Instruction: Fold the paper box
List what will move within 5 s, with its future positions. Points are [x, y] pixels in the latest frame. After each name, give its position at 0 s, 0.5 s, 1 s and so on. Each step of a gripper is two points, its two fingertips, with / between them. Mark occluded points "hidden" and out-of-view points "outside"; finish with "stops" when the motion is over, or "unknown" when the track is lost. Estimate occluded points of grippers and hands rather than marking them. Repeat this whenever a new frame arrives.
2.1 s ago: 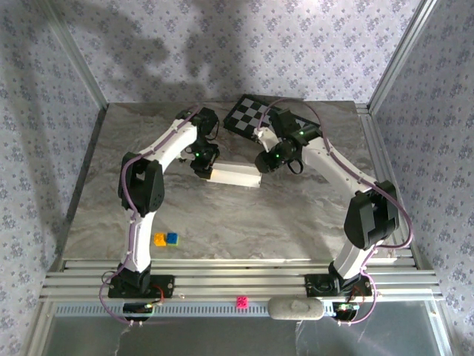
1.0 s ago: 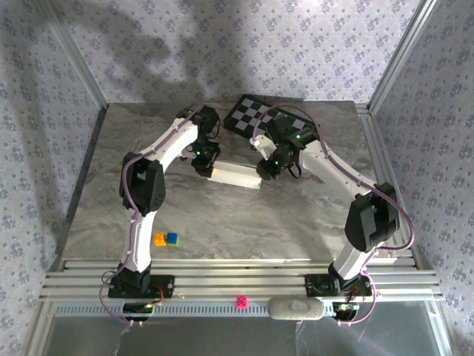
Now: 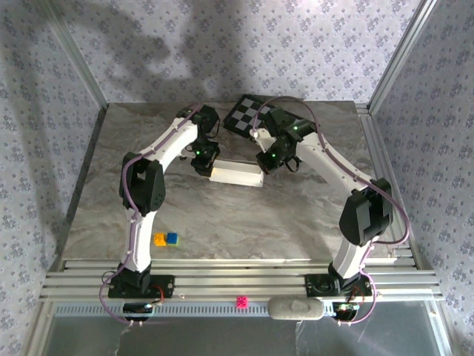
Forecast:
robot's left gripper: [211, 176]/[214, 166] [210, 174]/[213, 166] [210, 174]/[214, 164] [212, 175]/[217, 165] [219, 177]/[223, 168] [223, 174]/[228, 165] [225, 175]/[229, 165] [226, 173]/[230, 163] stops

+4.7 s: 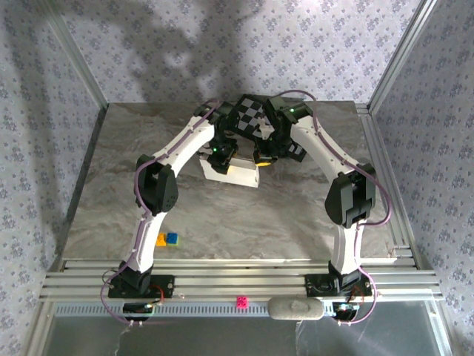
robot's right gripper: [256, 164]/[256, 164] [257, 163]/[257, 163] [257, 162]/[257, 162] [257, 162]/[257, 162] [257, 160]/[257, 160] [257, 160]/[257, 160] [258, 161]/[258, 161] [258, 163]/[258, 163] [258, 168]/[258, 168] [256, 175]/[257, 175] [255, 164]/[263, 166]

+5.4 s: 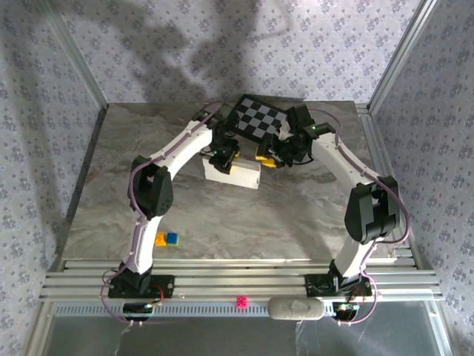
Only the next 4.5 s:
white paper box: [232, 171] [232, 171] [230, 173] [229, 178] [228, 184] stops
robot's left gripper: [230, 172]/[235, 163] [231, 173]/[235, 163] [229, 172]/[235, 160] [219, 177]/[233, 154] [190, 197]/[201, 172] [137, 172]/[156, 150] [118, 194]/[145, 186] [124, 184]/[149, 177] [130, 176]/[155, 172] [131, 175]/[156, 171]
robot's right gripper: [257, 158]/[262, 162] [258, 171]/[260, 172] [257, 174]/[258, 175] [252, 186]/[252, 186] [254, 197]/[265, 194] [322, 151]/[352, 160] [320, 187]/[347, 190] [315, 171]/[341, 172] [314, 174]/[339, 174] [315, 169]/[340, 170]

